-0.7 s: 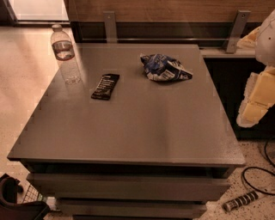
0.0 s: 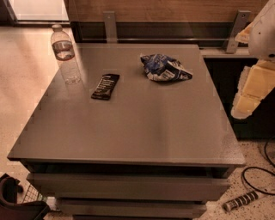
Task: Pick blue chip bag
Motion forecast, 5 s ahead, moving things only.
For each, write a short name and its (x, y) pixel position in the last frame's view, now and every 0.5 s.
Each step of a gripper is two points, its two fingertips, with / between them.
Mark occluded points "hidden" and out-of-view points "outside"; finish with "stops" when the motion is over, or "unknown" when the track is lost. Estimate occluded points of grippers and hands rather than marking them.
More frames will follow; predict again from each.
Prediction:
blue chip bag: (164, 68) (164, 68) (164, 68) (164, 68) (164, 68) (164, 68) (162, 67) (160, 65) (159, 64) (159, 63) (161, 61)
robot gripper: (239, 116)/(237, 39) (214, 87)/(225, 26) (198, 75)/(215, 25) (187, 75)/(206, 31) (180, 79)/(199, 43) (176, 81)/(195, 47) (167, 83)/(183, 53) (158, 84)/(171, 57) (157, 80)/(167, 57) (160, 76)/(165, 60) (164, 71)/(165, 63)

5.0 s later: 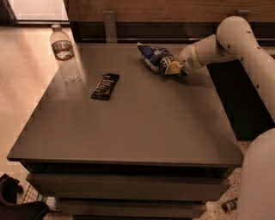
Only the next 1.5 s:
blue chip bag: (161, 61) (164, 53) (167, 45) (168, 40)
robot gripper: (164, 71)/(165, 63) (167, 63)/(168, 55) (170, 56)/(171, 48) (173, 51)/(173, 43)

